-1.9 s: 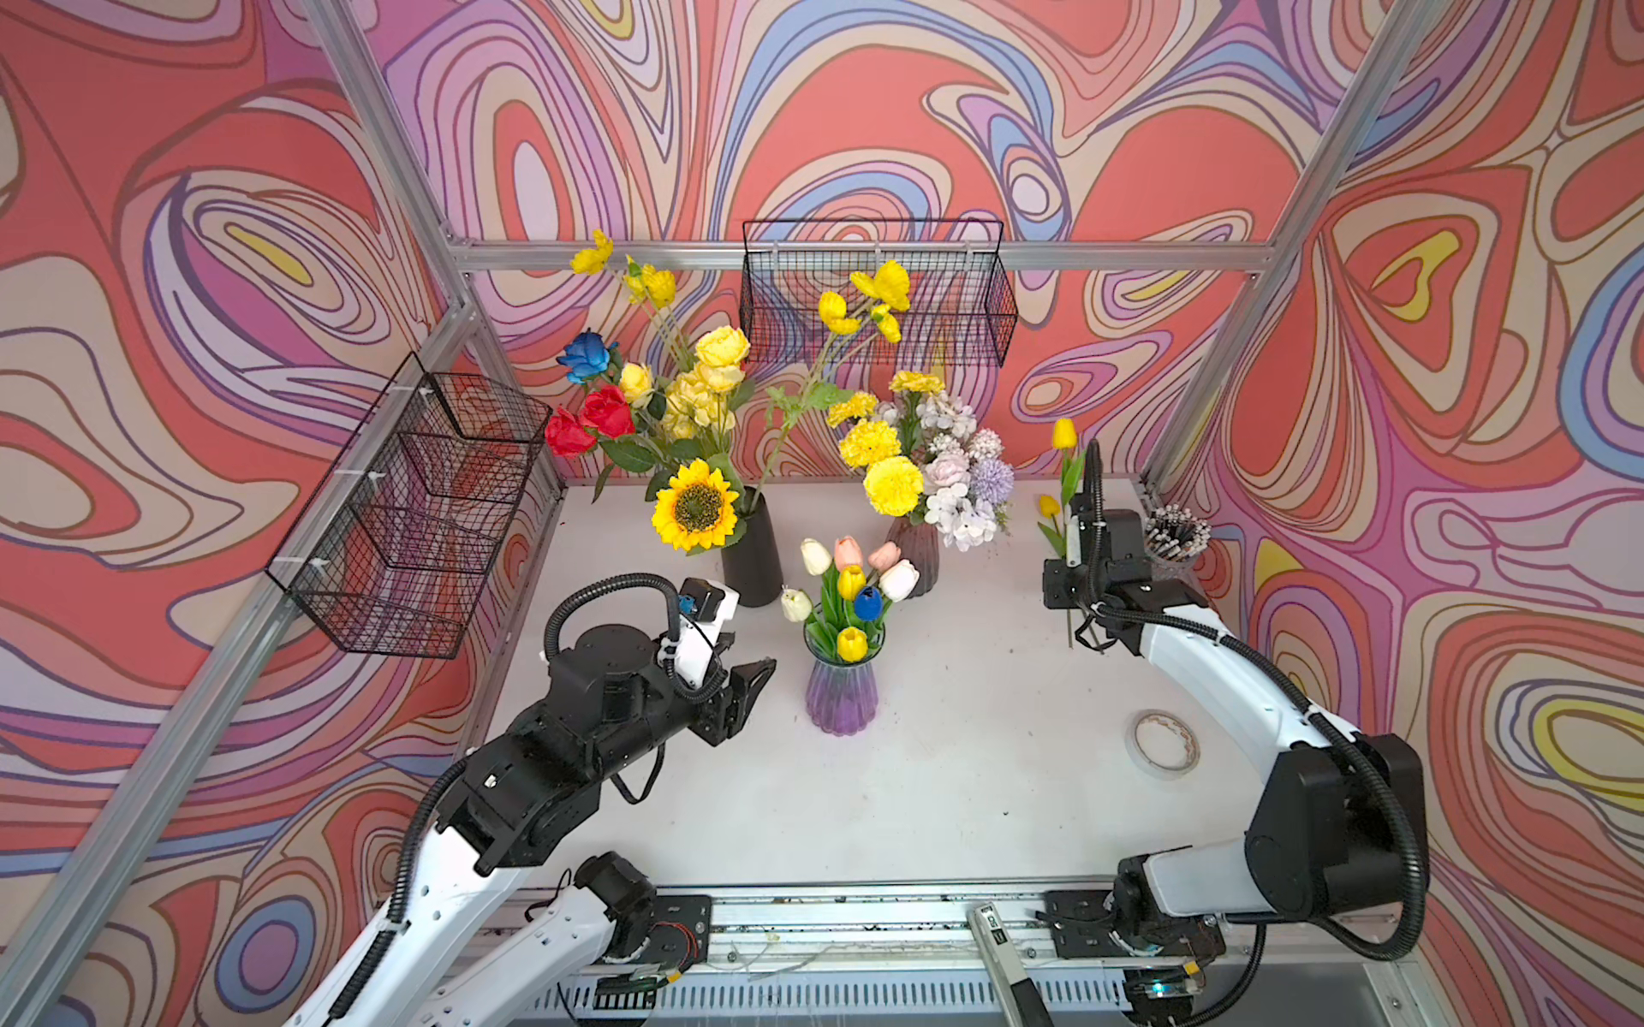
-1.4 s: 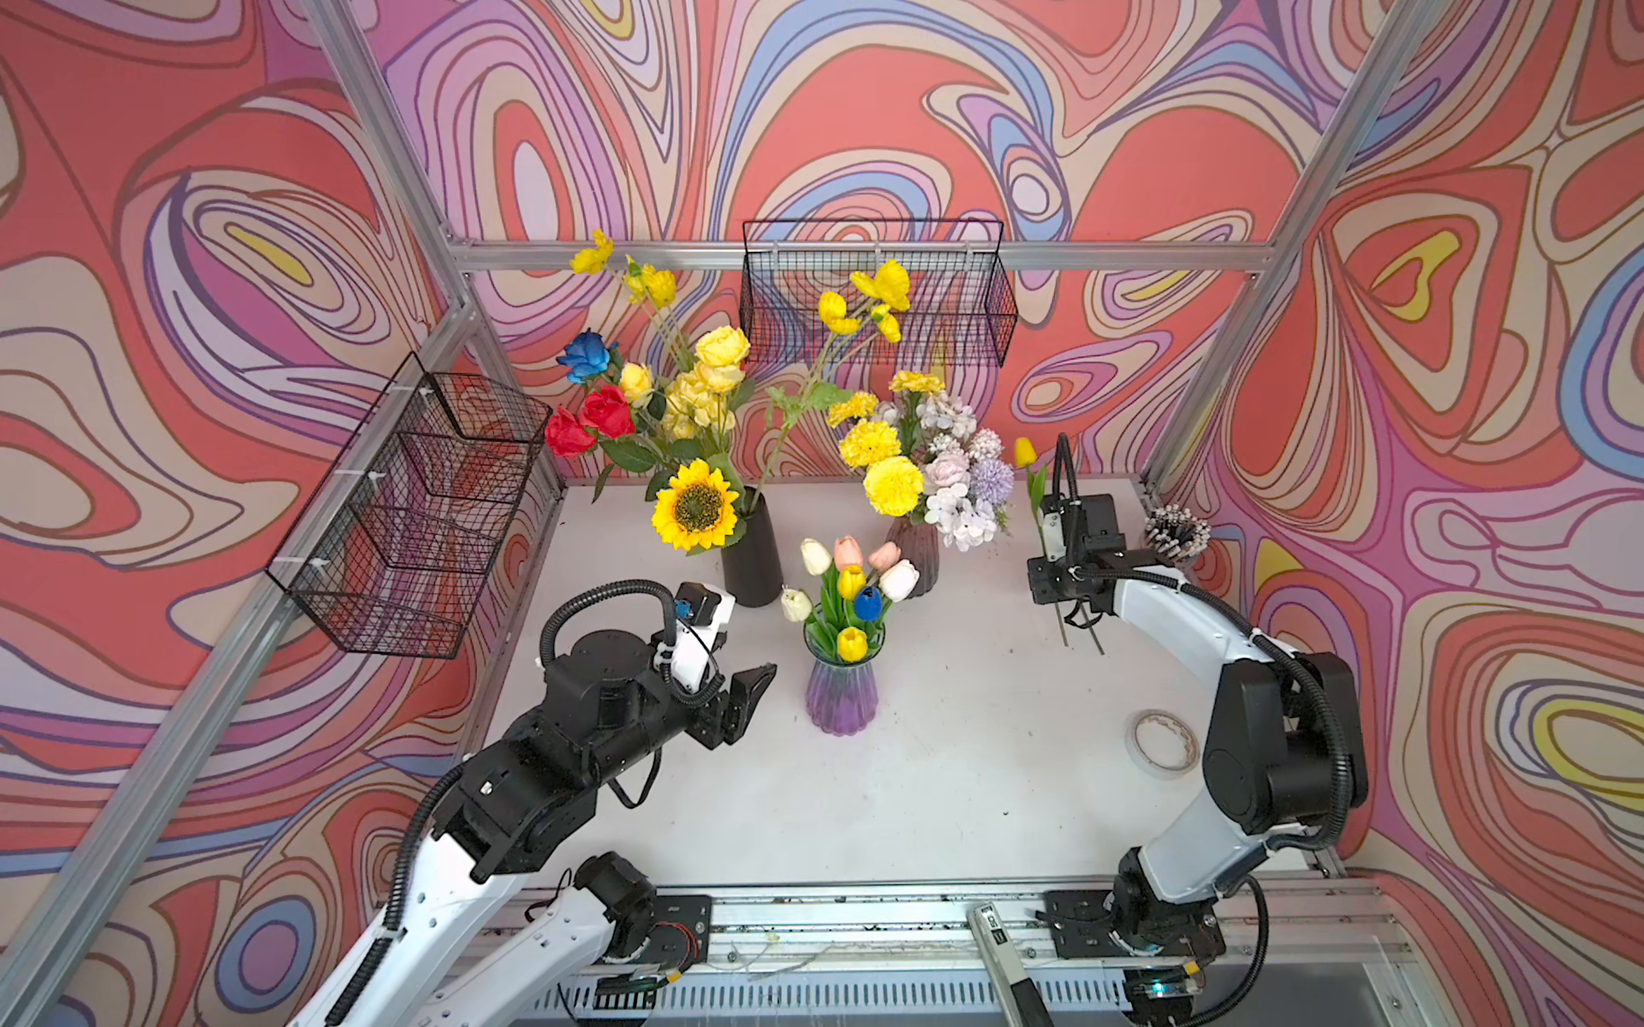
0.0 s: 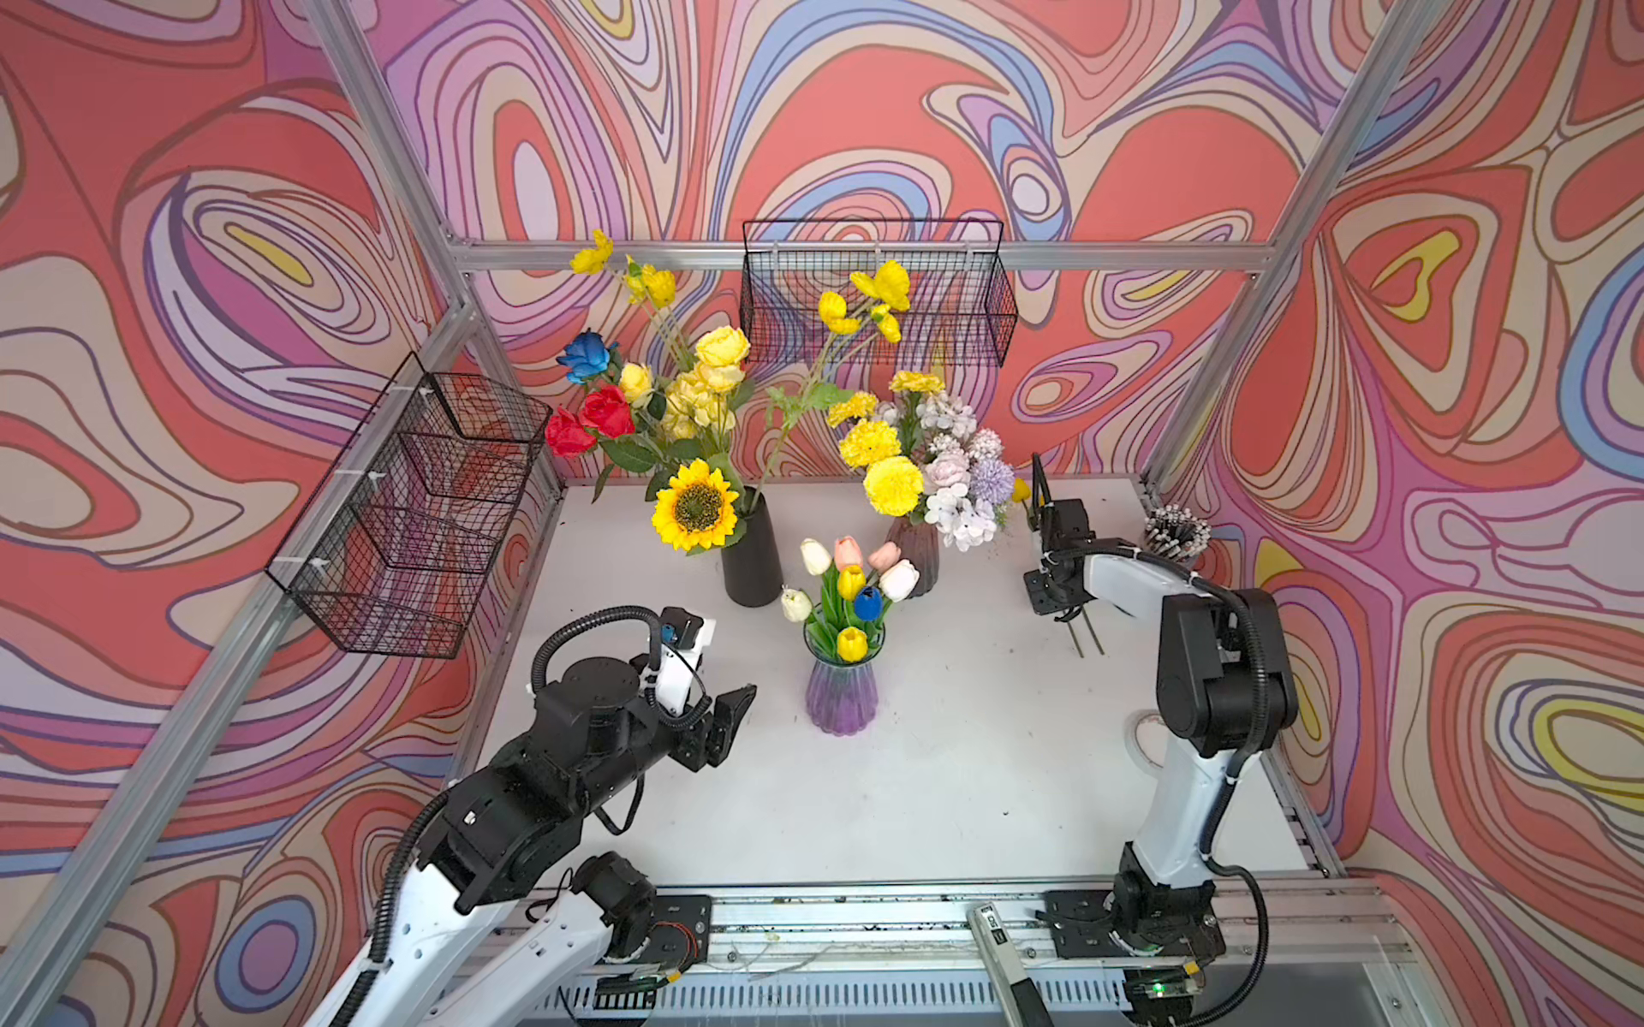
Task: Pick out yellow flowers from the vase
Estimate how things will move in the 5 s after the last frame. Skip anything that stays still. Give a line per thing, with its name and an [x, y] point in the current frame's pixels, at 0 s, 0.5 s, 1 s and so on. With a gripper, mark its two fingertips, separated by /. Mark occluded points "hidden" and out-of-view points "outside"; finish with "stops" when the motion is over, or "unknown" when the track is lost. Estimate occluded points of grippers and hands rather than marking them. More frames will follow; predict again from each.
robot's left gripper: [702, 661]/[754, 689] [700, 663]/[752, 691] [701, 663]/[753, 691] [706, 662]/[758, 690] [726, 663]/[767, 687] [779, 667]/[802, 688] [812, 653]/[826, 670] [826, 644]/[837, 656] [834, 644]/[844, 656] stops
robot's right gripper: [1057, 596]/[1057, 596] [1059, 596]/[1059, 596] [1061, 596]/[1062, 596] [1055, 599]/[1062, 598] [1049, 554]/[1066, 553] stops

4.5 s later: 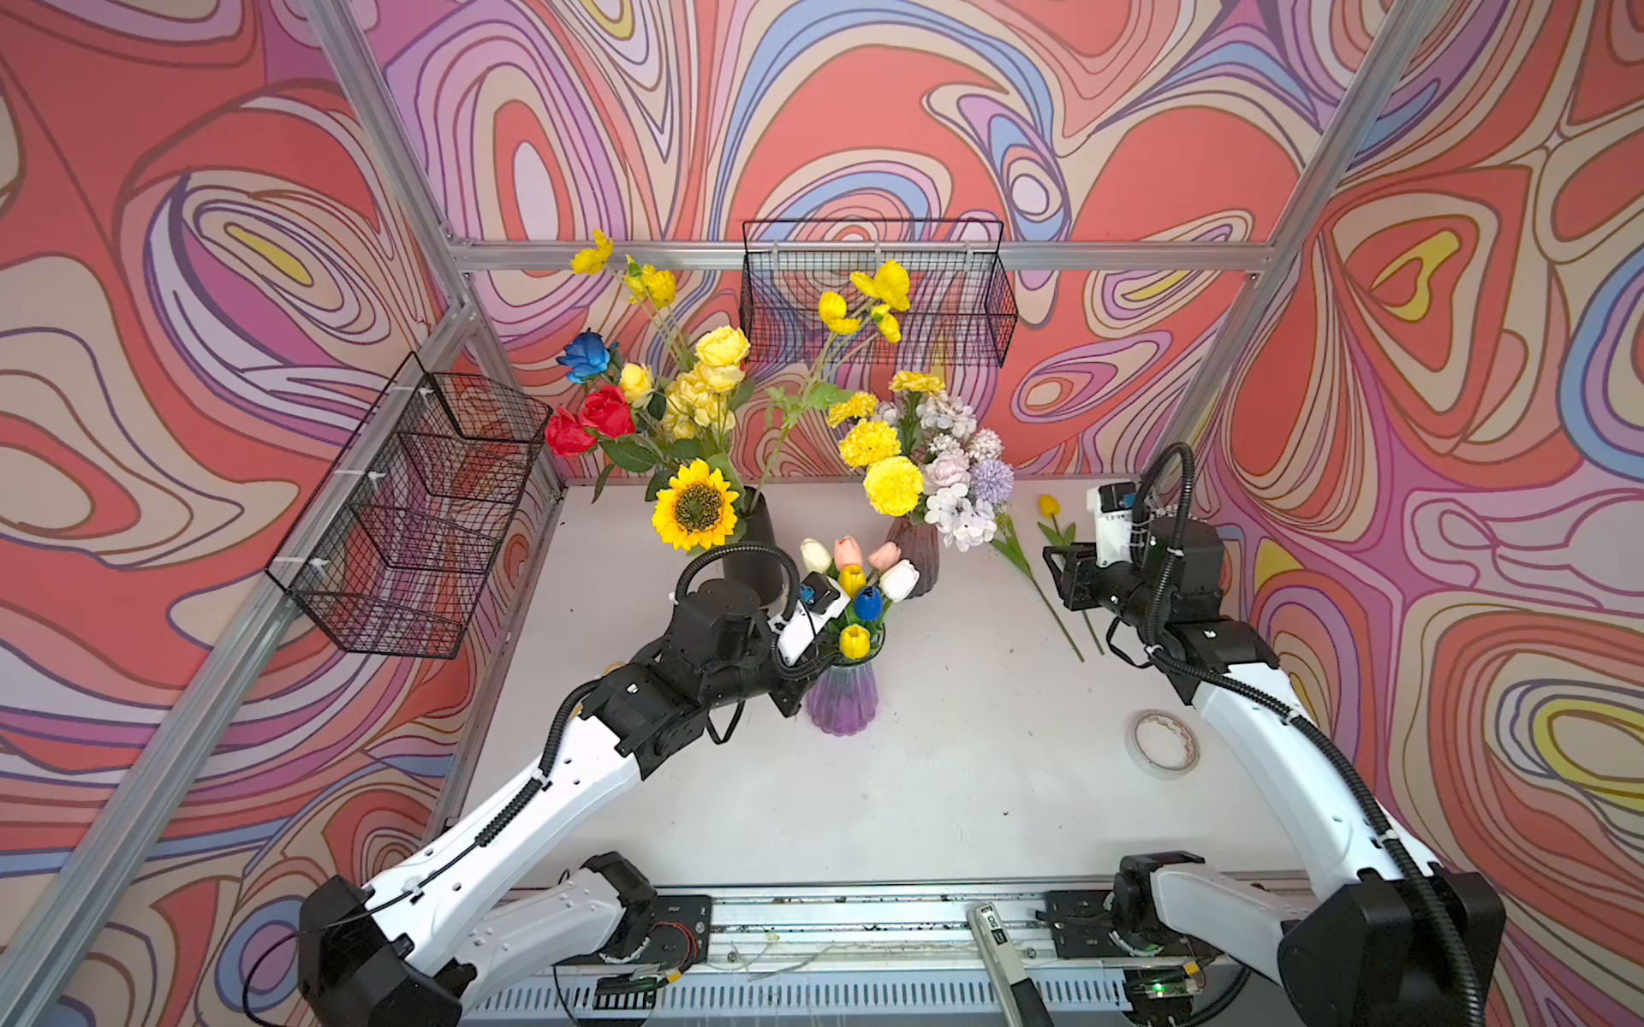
yellow tulip: [855, 647] [858, 647] [853, 642] [853, 642] [849, 638] [842, 633] [840, 626] [837, 619] [845, 639] stops
robot's left gripper: [836, 641]/[844, 652] [841, 641]/[850, 654] [847, 643]/[855, 655] [852, 640]/[860, 651] [854, 642]/[857, 647] [842, 633]/[846, 638] [831, 621]/[836, 627] [816, 613]/[821, 620] [813, 623]/[822, 637] [806, 684]/[813, 696] [830, 647]/[835, 657]

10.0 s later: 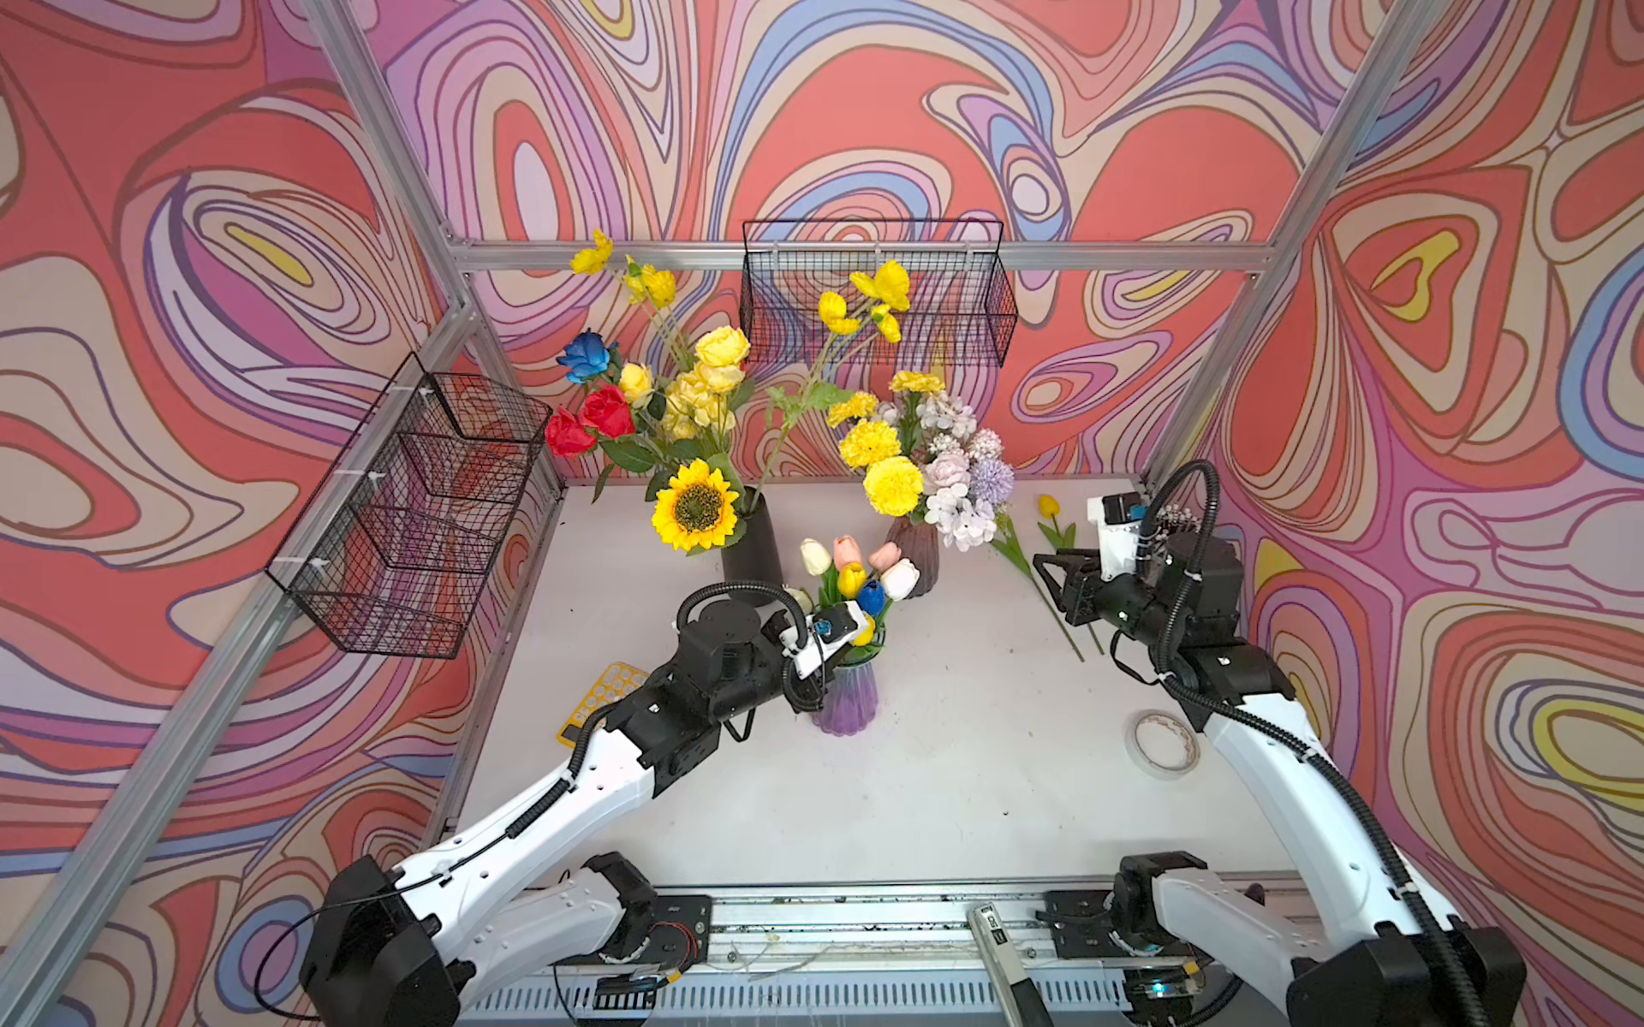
yellow tulip: [860, 639] [856, 634] [847, 631] [833, 614] [819, 594] [814, 588] [835, 599] [868, 607] [872, 598] [876, 587] [891, 550]
robot's left gripper: [854, 630]/[860, 641] [851, 634]/[852, 636] [843, 631]/[844, 633] [829, 597]/[830, 598] [810, 570]/[812, 572] [806, 567]/[807, 569] [825, 582]/[826, 583] [879, 584]/[879, 585] [870, 559]/[871, 560] [864, 545]/[865, 546] [827, 549]/[852, 575]
robot's right gripper: [1036, 558]/[1055, 554] [1036, 558]/[1055, 554] [1035, 559]/[1054, 555] [1026, 558]/[1044, 553] [1014, 569]/[1029, 563] [1006, 579]/[1019, 572] [996, 582]/[1006, 574] [938, 641]/[938, 624] [905, 691]/[899, 669] [886, 686]/[886, 686] [890, 648]/[890, 648]

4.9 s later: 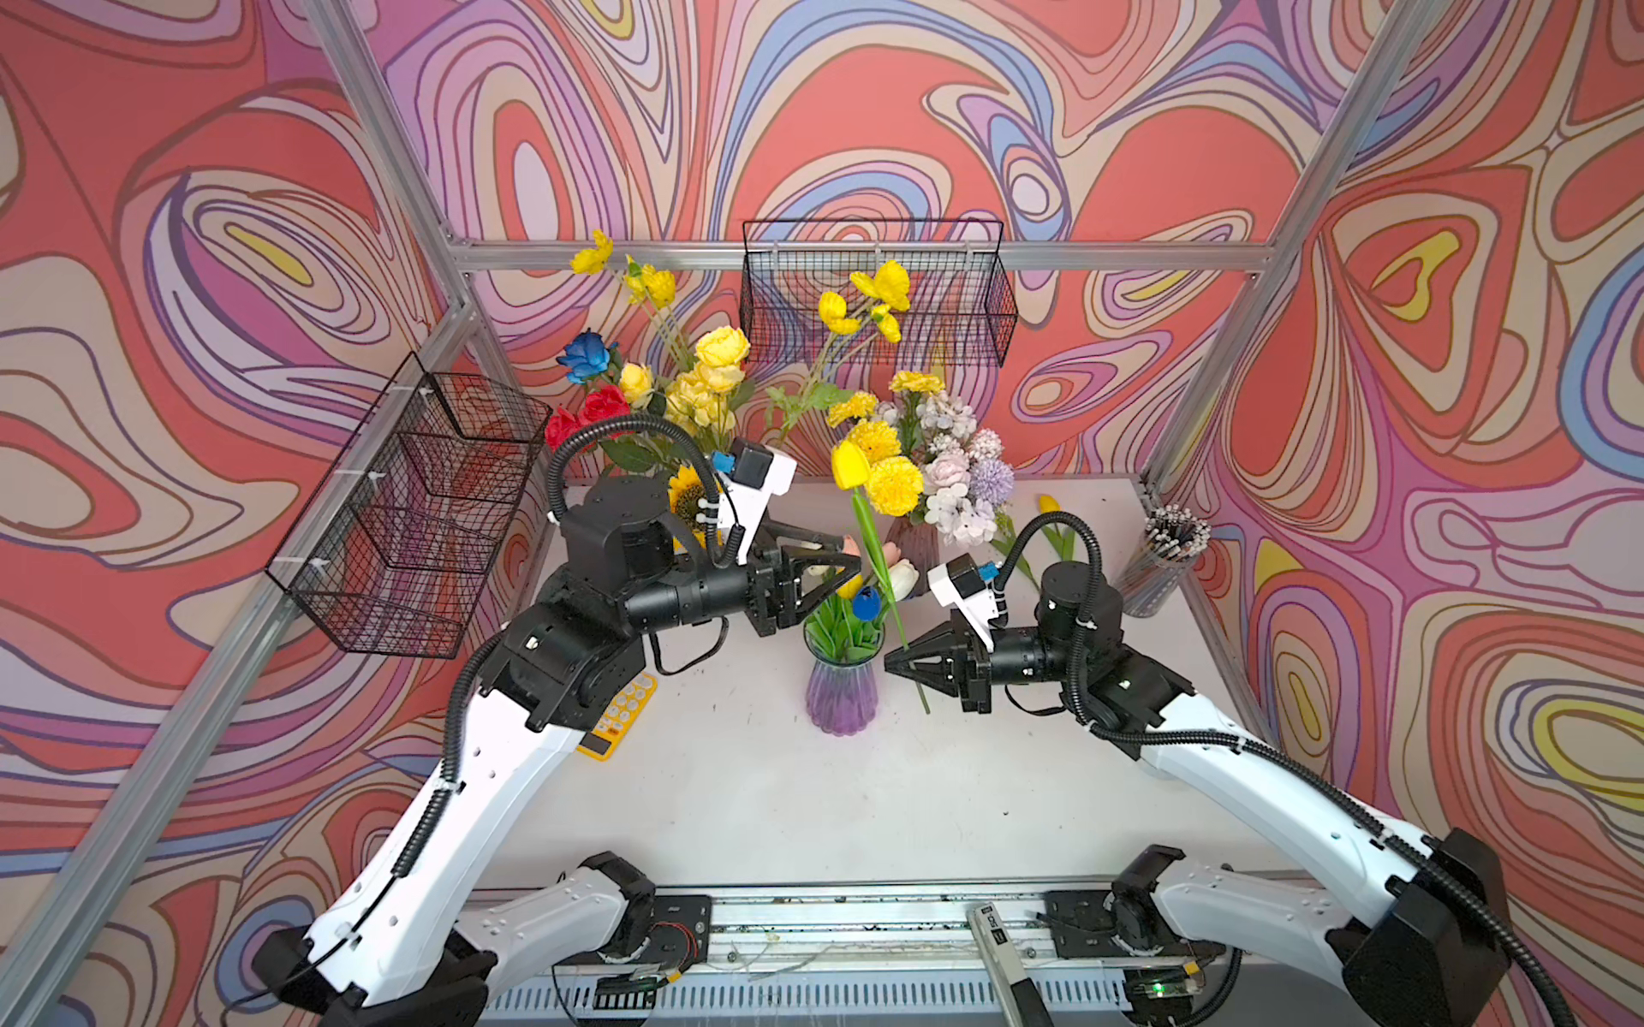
yellow tulip: [879, 565] [943, 490] [1069, 465] [1084, 493] [1046, 519] [1022, 542] [1010, 563] [997, 584] stops
robot's left gripper: [838, 546]/[858, 566] [790, 577]/[816, 597] [771, 599]/[800, 620] [743, 611]/[776, 634] [729, 627]/[764, 651] [716, 638]/[757, 666] [724, 642]/[765, 671] [758, 634]/[792, 659] [814, 643]/[832, 665] [823, 632]/[835, 643] [826, 615]/[839, 626]
robot's right gripper: [885, 663]/[885, 663] [934, 579]/[934, 579] [1037, 543]/[1037, 543] [1059, 568]/[1059, 568] [1033, 593]/[1033, 593] [1013, 608]/[1013, 608] [1007, 630]/[1007, 630] [1009, 628]/[1015, 627] [1031, 585]/[1050, 584] [1048, 553]/[1074, 552] [1049, 559]/[1075, 558]

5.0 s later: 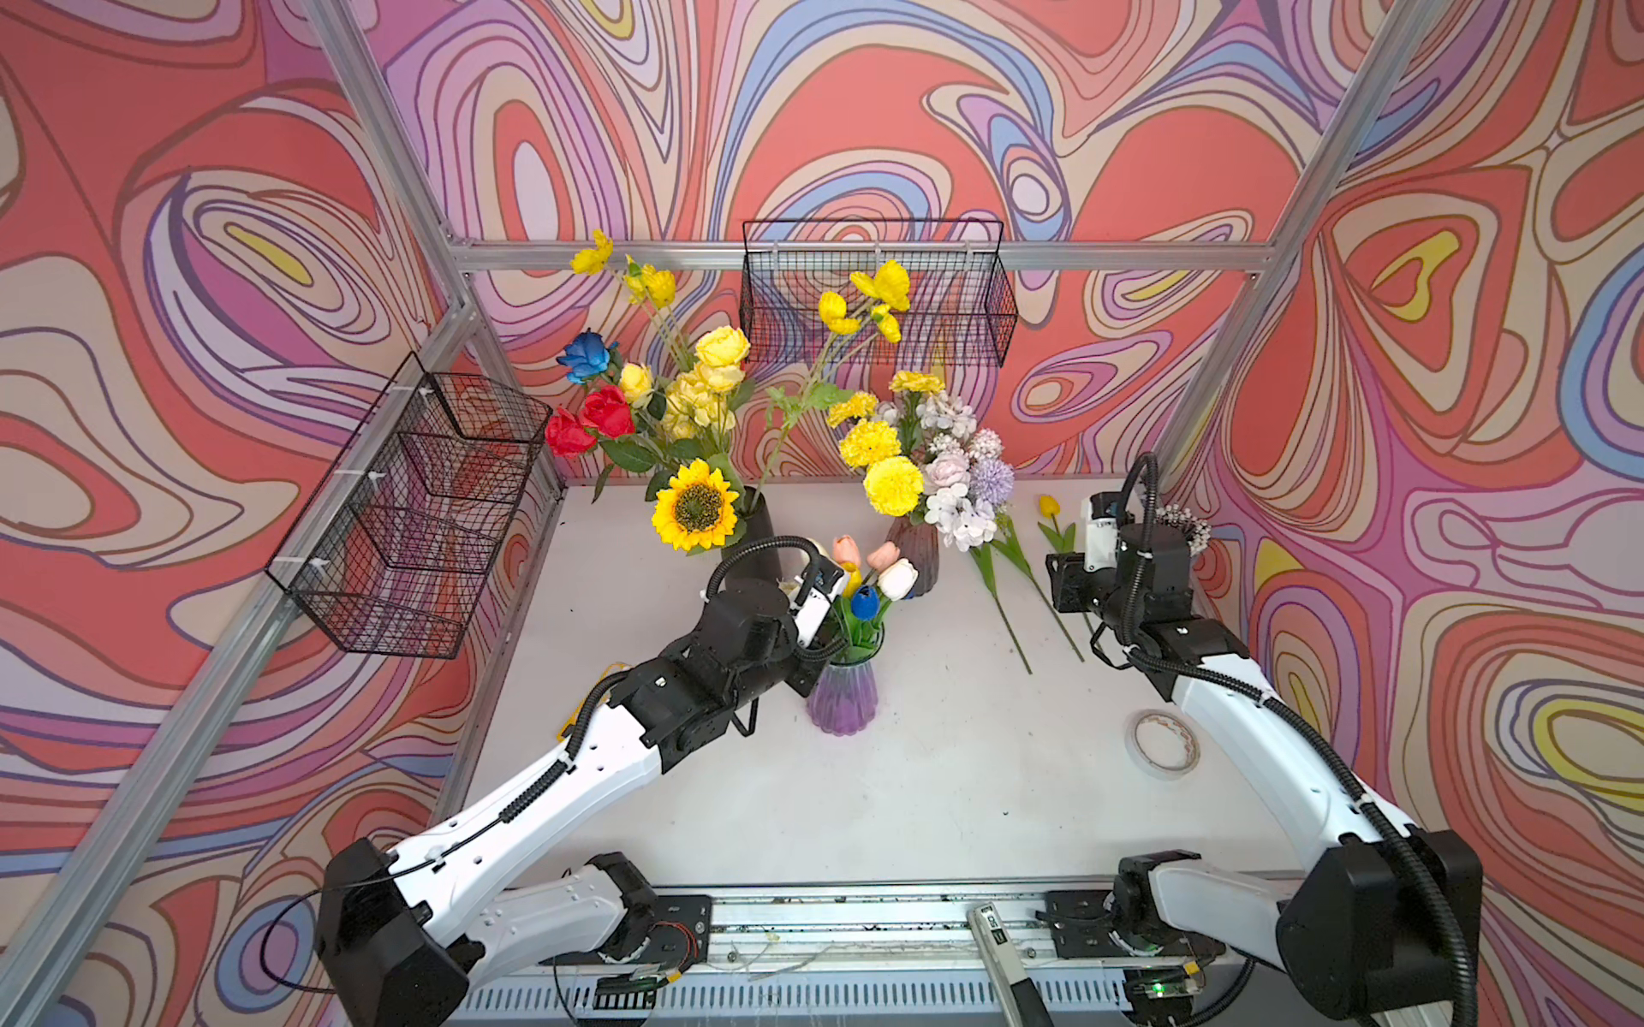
yellow tulip: [848, 598] [848, 598] [849, 598] [850, 597] [849, 588] [838, 579] [818, 573] [784, 549] [785, 558] [845, 584] [883, 593]
robot's left gripper: [826, 615]/[839, 626] [832, 611]/[845, 621] [841, 612]/[843, 614] [841, 605]/[843, 606] [842, 588]/[844, 589] [833, 571]/[835, 573] [806, 560]/[808, 562] [783, 527]/[785, 528] [787, 541]/[789, 543] [867, 566]/[868, 567] [892, 570]/[893, 572]
robot's right gripper: [1049, 559]/[1075, 558] [1048, 564]/[1074, 563] [1053, 567]/[1080, 566] [1053, 568]/[1080, 567] [1051, 568]/[1077, 567] [1042, 567]/[1068, 564] [1027, 569]/[1050, 564] [1010, 560]/[1031, 552] [992, 567]/[1000, 549] [980, 590]/[979, 562] [906, 645]/[899, 618]

